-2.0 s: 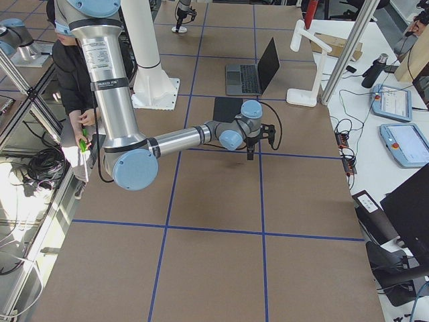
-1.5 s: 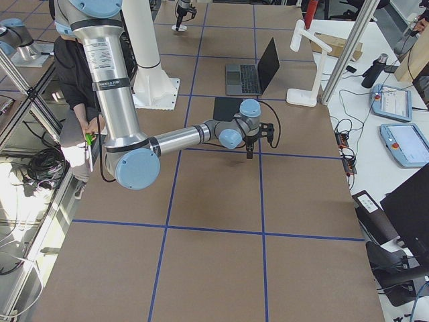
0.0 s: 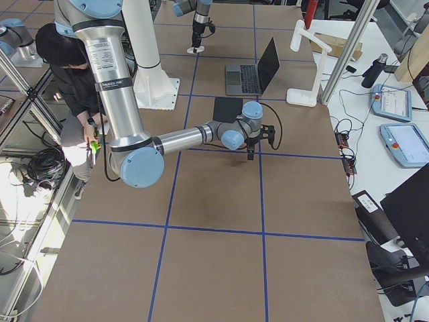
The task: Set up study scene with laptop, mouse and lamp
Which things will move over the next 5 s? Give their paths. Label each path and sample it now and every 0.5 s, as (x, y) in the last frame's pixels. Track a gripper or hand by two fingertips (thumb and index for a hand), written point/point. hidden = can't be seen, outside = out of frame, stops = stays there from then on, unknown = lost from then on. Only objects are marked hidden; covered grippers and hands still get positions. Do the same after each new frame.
white computer mouse: (196, 50) (207, 64) (217, 76) (225, 88) (233, 98) (233, 100) (233, 102) (230, 103) (227, 104) stops
human hand on the right: (99, 123)/(96, 127) (99, 123)/(96, 127) (98, 127)/(95, 132) (97, 132)/(95, 137) (96, 135)/(95, 141) (96, 135)/(95, 141) (96, 135)/(95, 141) (96, 135)/(95, 141) (96, 135)/(95, 141) (96, 135)/(95, 141) outside
robot's left gripper: (191, 49)/(192, 52) (203, 64)/(206, 68) (214, 81)/(217, 85) (223, 93)/(226, 98) (230, 96)/(231, 102) (232, 98)/(232, 105) (231, 99)/(230, 106) (228, 100)/(226, 107) (225, 101)/(223, 108) (225, 98)/(221, 109) (231, 90)/(229, 100)

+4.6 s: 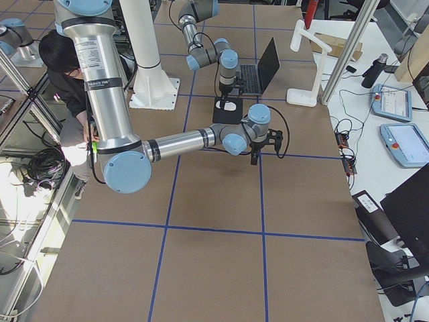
human hand on the left: (84, 139)/(88, 144) outside outside outside (86, 142)/(91, 145) (82, 137)/(85, 141) (77, 133)/(78, 137) (74, 129)/(73, 134) stops
robot's left gripper: (225, 98)/(222, 109) (233, 83)/(231, 93) (238, 44)/(236, 53) (246, 12)/(244, 20) outside/(250, 1) outside outside/(250, 0) outside/(247, 2) outside/(245, 2) outside outside
robot's right gripper: (256, 147)/(254, 163) (257, 148)/(254, 164) (255, 157)/(254, 174) (247, 183)/(246, 202) (241, 191)/(237, 213) (240, 177)/(236, 198) (232, 186)/(230, 209) (223, 203)/(222, 227) (227, 202)/(226, 225) stops

